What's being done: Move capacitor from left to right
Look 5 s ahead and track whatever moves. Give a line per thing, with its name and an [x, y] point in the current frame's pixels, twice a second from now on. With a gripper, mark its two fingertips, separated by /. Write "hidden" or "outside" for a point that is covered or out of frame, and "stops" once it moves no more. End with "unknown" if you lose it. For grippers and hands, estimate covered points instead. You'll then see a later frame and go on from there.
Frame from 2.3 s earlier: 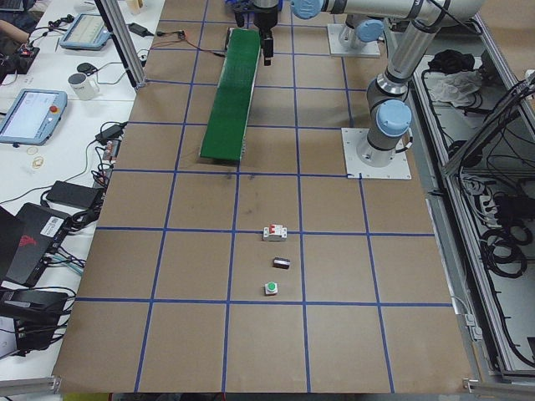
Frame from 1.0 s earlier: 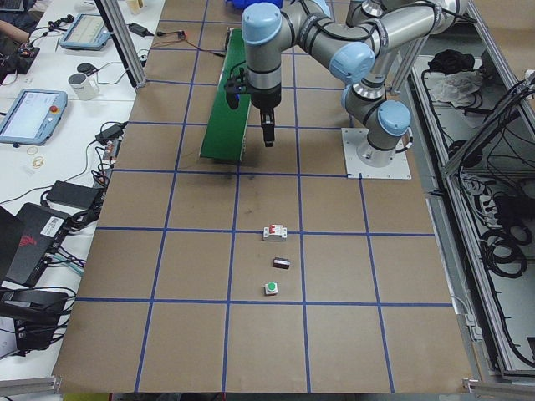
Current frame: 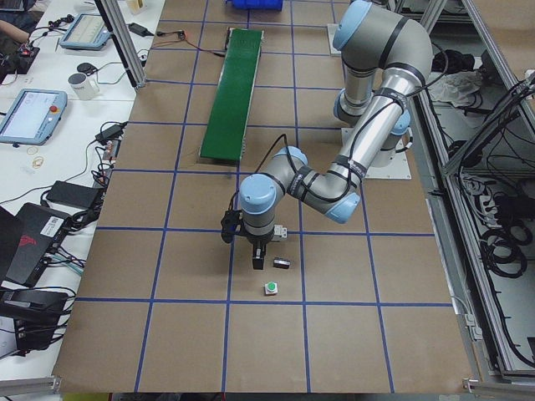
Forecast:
dark cylindrical capacitor: [282, 263] [282, 263] [282, 263] [282, 263] [282, 263] [283, 264] [268, 221] [251, 172] [238, 142] [229, 138] [221, 133]
robot's left gripper: [260, 264]/[263, 237] [259, 272]/[264, 246] [275, 272]/[279, 246] [276, 272]/[280, 248] [278, 268]/[280, 253] [280, 266]/[281, 257] [281, 256]/[282, 247] [255, 188]/[255, 180] [235, 137]/[235, 130] [222, 131]/[225, 125] [218, 136]/[221, 130]

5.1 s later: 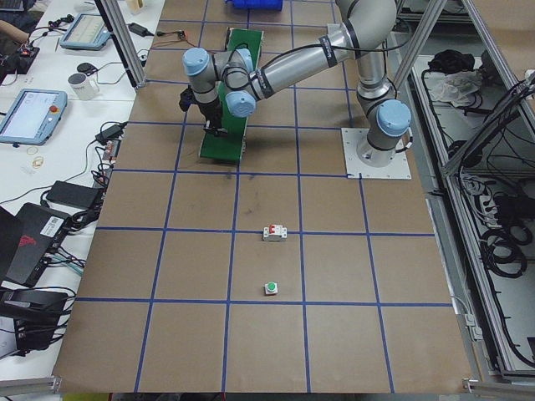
dark cylindrical capacitor: [219, 132] [221, 133] [223, 134] [225, 133] [226, 126] [227, 118] [229, 111] [231, 103] [232, 96] [234, 89] [235, 83]
robot's left gripper: [218, 136]/[221, 130] [220, 137]/[222, 131] [221, 138]/[222, 132] [220, 138]/[222, 124] [233, 109]/[234, 92] [253, 77]/[254, 60] stops
robot's right gripper: outside [278, 2]/outside [256, 18]/[256, 6] [244, 29]/[244, 17] [245, 31]/[246, 21] [244, 40]/[245, 32] [245, 43]/[246, 36] stops

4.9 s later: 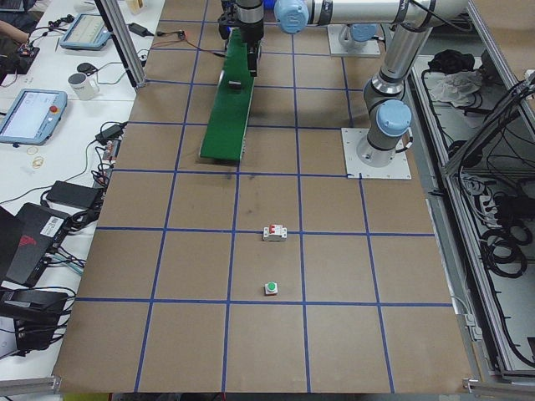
dark cylindrical capacitor: [235, 84] [236, 78] [237, 71] [239, 65] [240, 60] [242, 53] [243, 48] [244, 43] hidden hidden hidden
robot's right gripper: [246, 44]/[246, 37] [246, 44]/[246, 38] [245, 44]/[246, 38] [245, 44]/[246, 38] [245, 45]/[246, 39] [245, 45]/[246, 39] [244, 45]/[246, 39] [245, 45]/[247, 40] [247, 40]/[248, 36] [243, 10]/[244, 7] outside

